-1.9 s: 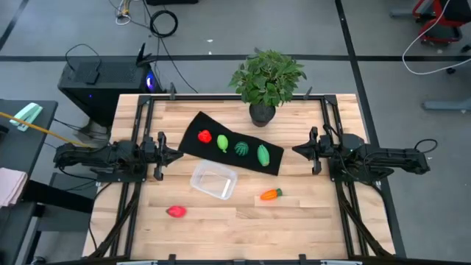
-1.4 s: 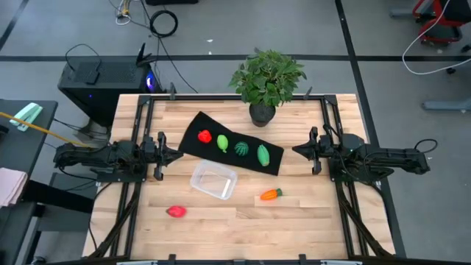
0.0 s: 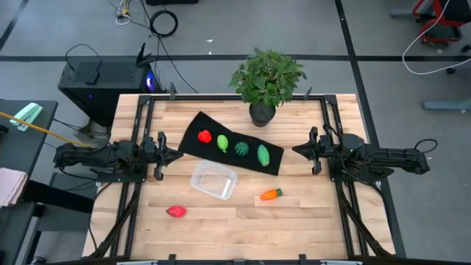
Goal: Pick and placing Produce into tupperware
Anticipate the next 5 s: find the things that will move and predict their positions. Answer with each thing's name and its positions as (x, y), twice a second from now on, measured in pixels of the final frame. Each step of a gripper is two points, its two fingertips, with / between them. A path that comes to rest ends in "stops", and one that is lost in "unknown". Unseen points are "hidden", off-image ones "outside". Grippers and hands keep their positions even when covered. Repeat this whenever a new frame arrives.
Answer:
robot's right gripper: (292, 148)/(292, 148) (292, 148)/(292, 148) (292, 148)/(292, 148) (292, 148)/(292, 148) (292, 148)/(292, 148) (292, 148)/(292, 148) (292, 149)/(292, 148) (298, 149)/(297, 138) (298, 161)/(293, 147) (289, 175)/(283, 161) (282, 182)/(278, 167)

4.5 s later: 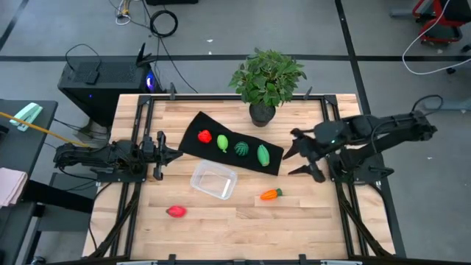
robot's right gripper: (289, 175)/(283, 161) (282, 182)/(278, 167) (279, 189)/(276, 174) (275, 192)/(273, 178) (272, 194)/(271, 181) (270, 199)/(270, 185) (272, 203)/(270, 190) stops

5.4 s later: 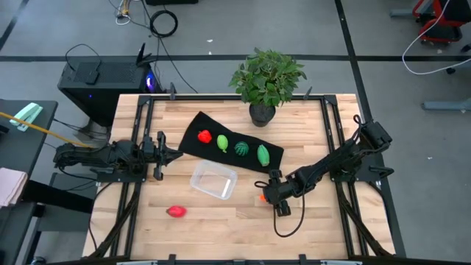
orange toy carrot: (270, 195) (270, 195) (269, 196) (264, 196) (252, 188) (238, 180) (227, 177) (219, 178) (215, 182) (220, 184) (221, 188)
robot's right gripper: (270, 203)/(268, 191) (270, 201)/(268, 193) (269, 201)/(267, 194) (266, 201)/(265, 194) (252, 194)/(250, 186) (233, 177)/(231, 169) (224, 175)/(222, 166) (212, 187)/(210, 179) (214, 185)/(212, 177) (221, 189)/(218, 182) (224, 189)/(219, 181)

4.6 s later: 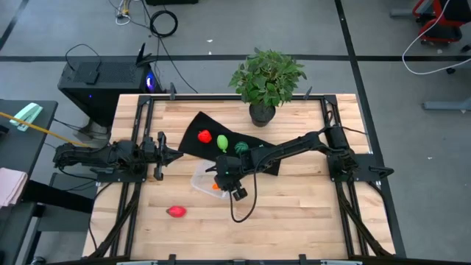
robot's right gripper: (222, 189)/(219, 182) (224, 190)/(220, 181) (224, 190)/(220, 181) (215, 179)/(210, 169) (229, 161)/(226, 149) (262, 154)/(260, 142) (274, 146)/(275, 135) (273, 135)/(279, 127) (263, 147)/(269, 140) (260, 152)/(269, 143) (259, 157)/(269, 148)

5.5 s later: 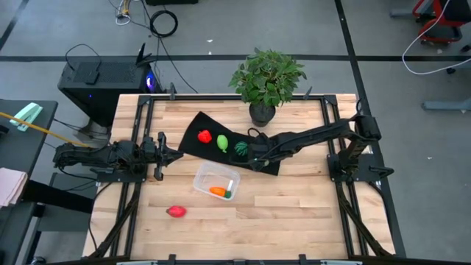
robot's right gripper: (258, 158)/(269, 150) (257, 160)/(268, 152) (257, 162)/(267, 154) (257, 161)/(267, 154) (258, 161)/(265, 155) (260, 159)/(267, 154) (259, 156)/(266, 150) (259, 154)/(266, 149) (257, 158)/(264, 152) (241, 157)/(247, 149) (232, 162)/(237, 154)

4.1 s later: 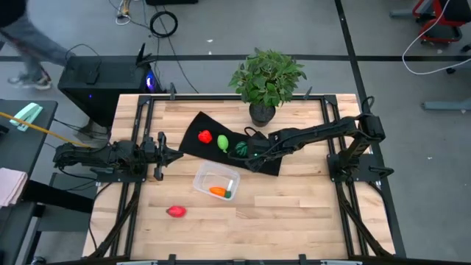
orange toy carrot: (220, 192) (220, 192) (220, 192) (220, 192) (220, 192) (220, 192) (219, 190) (220, 189) (218, 185) (222, 180) (223, 178)
green toy bitter gourd: hidden hidden hidden (229, 160) (223, 167) (218, 175) (218, 177) (218, 178) (219, 181) (218, 185) (217, 186)
robot's right gripper: (255, 158)/(261, 152) (238, 158)/(244, 150) (230, 163)/(235, 154) (227, 166)/(231, 157) (219, 175)/(222, 165) (216, 183)/(219, 174) (218, 186)/(221, 177) (219, 186)/(222, 177) (219, 189)/(223, 179) (219, 191)/(223, 180) (216, 184)/(219, 170)

